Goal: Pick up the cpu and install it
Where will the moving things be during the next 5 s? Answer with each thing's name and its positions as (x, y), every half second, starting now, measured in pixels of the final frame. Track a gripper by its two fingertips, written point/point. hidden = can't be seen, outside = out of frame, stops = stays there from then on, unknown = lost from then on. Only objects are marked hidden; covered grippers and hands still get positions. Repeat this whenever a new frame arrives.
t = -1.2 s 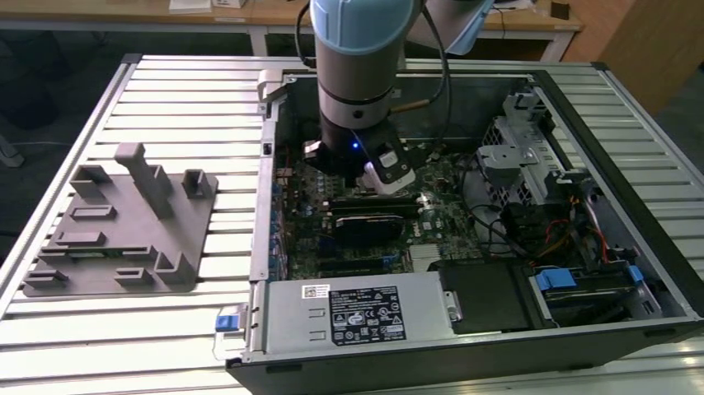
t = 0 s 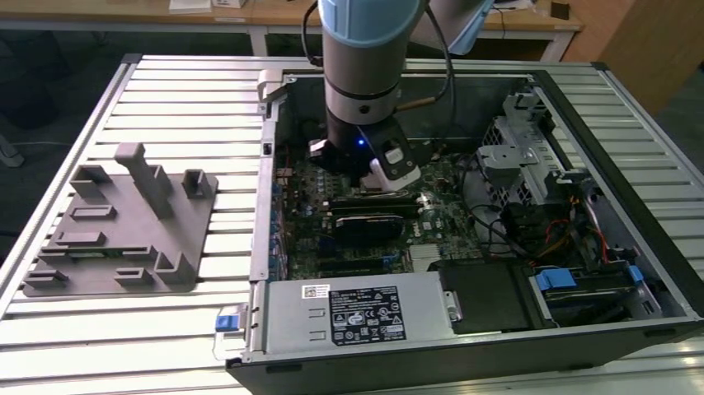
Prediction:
gripper: (354, 182)/(353, 182) (356, 180)/(356, 180) (358, 176)/(358, 176) (362, 175)/(361, 175) (364, 174)/(364, 174) (369, 172)/(368, 172) (373, 171)/(372, 171) (377, 170)/(376, 170) stops

